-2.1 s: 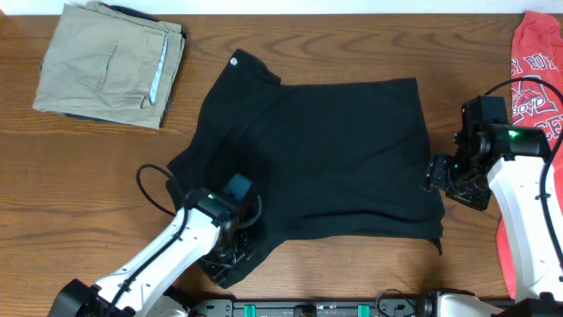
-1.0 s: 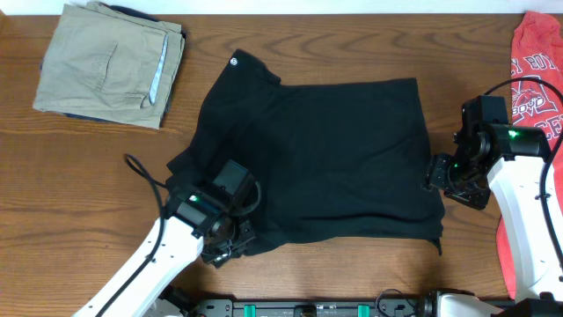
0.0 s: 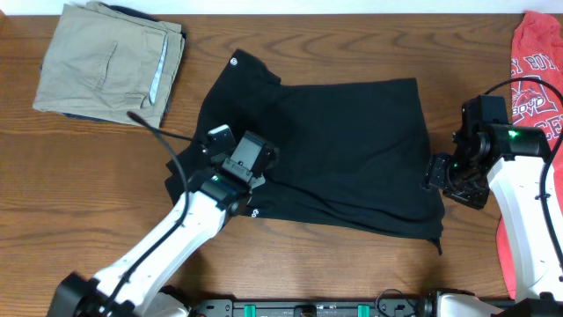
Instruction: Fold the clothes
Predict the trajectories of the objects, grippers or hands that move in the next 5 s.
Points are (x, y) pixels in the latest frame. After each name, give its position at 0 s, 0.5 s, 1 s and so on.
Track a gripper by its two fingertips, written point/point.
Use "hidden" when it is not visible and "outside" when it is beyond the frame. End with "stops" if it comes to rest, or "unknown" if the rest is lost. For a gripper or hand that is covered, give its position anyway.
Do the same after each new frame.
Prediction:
black t-shirt: (308, 153) (308, 153) (308, 153) (308, 153) (308, 151) (308, 148) (308, 148) (304, 150) (284, 156) (279, 158) (279, 158)
robot's left gripper: (223, 173)/(244, 163) (236, 204)/(259, 194) (247, 208)/(267, 197) (255, 202)/(256, 201) (259, 153)/(260, 152) (254, 124)/(272, 118) (216, 167)/(252, 156) (210, 198)/(236, 190) (176, 211)/(193, 201) (162, 217)/(197, 197) (162, 217)/(197, 196)
robot's right gripper: (424, 185)/(455, 197) (423, 186)/(455, 199) (421, 186)/(453, 199) (421, 186)/(453, 199) (421, 186)/(453, 199) (421, 186)/(453, 199) (421, 187)/(453, 200) (419, 188)/(450, 201) (394, 196)/(439, 210) (375, 231)/(416, 247) (351, 245)/(390, 260)

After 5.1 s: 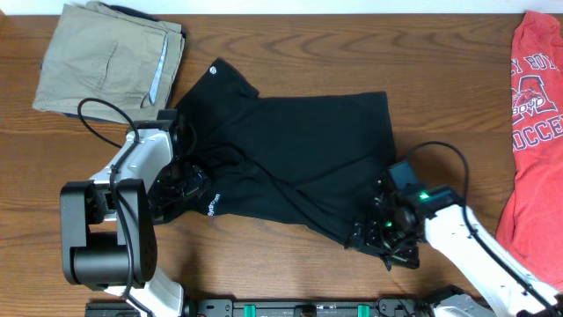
robot's left gripper: (162, 217)/(197, 196) (162, 217)/(197, 196) (162, 217)/(197, 196) (162, 217)/(197, 196) (162, 217)/(198, 196) (163, 210)/(198, 189) (170, 185)/(207, 160) (204, 178)/(237, 155) (211, 164)/(237, 141) (224, 141)/(225, 140) (209, 121)/(236, 103)
robot's right gripper: (347, 247)/(387, 261) (358, 249)/(399, 267) (377, 255)/(377, 255) (391, 224)/(391, 224) (391, 194)/(391, 194) (385, 180)/(401, 187) (372, 182)/(404, 193) (351, 198)/(387, 205) stops

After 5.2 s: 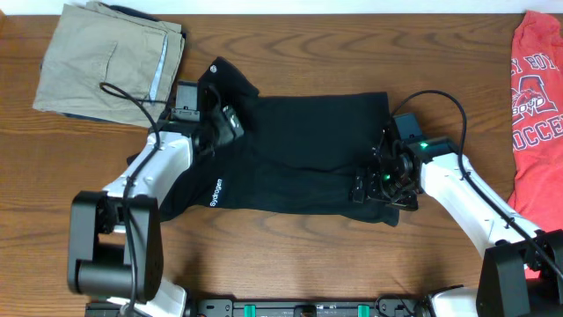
black t-shirt: (274, 151) (274, 151) (274, 152) (277, 154) (281, 156) (281, 156) (281, 156) (281, 158) (284, 171) (285, 178) (285, 178)
robot's left gripper: (204, 146)/(236, 126) (203, 180)/(219, 173) (197, 195)/(198, 195) (184, 213)/(185, 213) (202, 194)/(203, 194) (217, 198)/(218, 197) (205, 202)/(206, 202) (198, 213)/(199, 213) (181, 232)/(183, 231) (151, 151)/(192, 127) (175, 91)/(212, 77)
robot's right gripper: (351, 197)/(387, 204) (368, 201)/(368, 201) (375, 205)/(375, 205) (406, 215)/(406, 215) (422, 206)/(422, 206) (397, 204)/(397, 204) (395, 207)/(395, 207) (405, 215)/(405, 215) (431, 228)/(431, 228) (424, 182)/(466, 206) (404, 187)/(446, 203)

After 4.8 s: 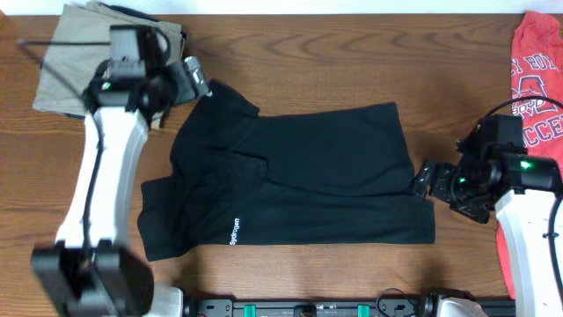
black t-shirt: (285, 178) (285, 178) (285, 178) (285, 178) (285, 178) (285, 178) (285, 178) (285, 178) (294, 178) (298, 186) (298, 197)
robot's left gripper: (164, 92)/(203, 75) (187, 98)/(223, 89) (194, 101)/(226, 98) (209, 98)/(210, 98) (209, 98)/(210, 98) (209, 98)/(210, 98) (209, 99)/(209, 99) (209, 99)/(209, 99) (204, 102)/(205, 102) (197, 130)/(198, 129) (192, 163)/(193, 163)
robot's right gripper: (411, 185)/(454, 205) (402, 185)/(444, 201) (402, 184)/(444, 200) (405, 161)/(444, 175) (406, 108)/(437, 114) (377, 98)/(403, 97) (381, 104)/(400, 102) (390, 106)/(390, 106) (416, 115)/(416, 115) (430, 121)/(430, 121) (429, 148)/(429, 148)

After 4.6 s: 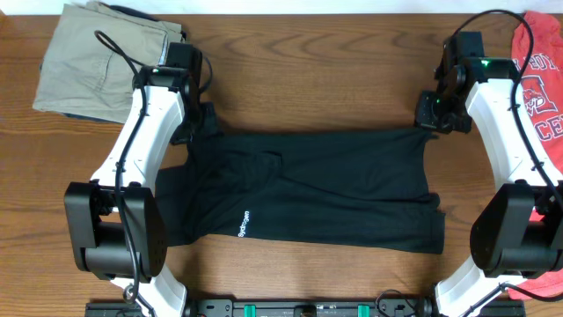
black t-shirt: (298, 189) (298, 199) (297, 204) (297, 205) (297, 205) (297, 205) (297, 205) (297, 205) (293, 208) (288, 211) (286, 211)
robot's left gripper: (196, 139)/(197, 138) (190, 167)/(191, 167) (184, 195)/(185, 195) (166, 207)/(196, 202) (167, 199)/(199, 193) (171, 196)/(183, 194) (212, 175)/(213, 174) (210, 196)/(211, 196) (192, 209)/(193, 208) (167, 192)/(176, 187) (150, 198)/(188, 177)
robot's right gripper: (429, 128)/(429, 128) (429, 153)/(429, 153) (421, 176)/(421, 176) (413, 190)/(429, 193) (399, 180)/(442, 190) (408, 185)/(448, 199) (395, 187)/(395, 187) (392, 213)/(392, 213) (402, 211)/(402, 211) (415, 171)/(453, 188) (411, 190)/(444, 211)

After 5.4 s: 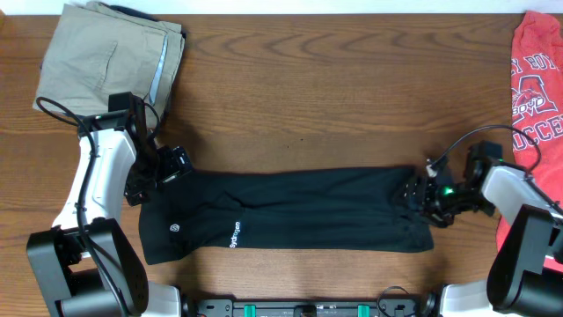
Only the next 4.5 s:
black t-shirt: (286, 211) (291, 209) (309, 205) (324, 201) (306, 205) (302, 205) stops
robot's right gripper: (391, 200)/(411, 213) (403, 209)/(404, 209) (451, 174)/(451, 174) (422, 170)/(422, 170) (374, 182)/(375, 182) (346, 187)/(356, 189) (347, 176)/(390, 181) (348, 191)/(364, 192) (313, 199)/(324, 199) (315, 187)/(346, 187)

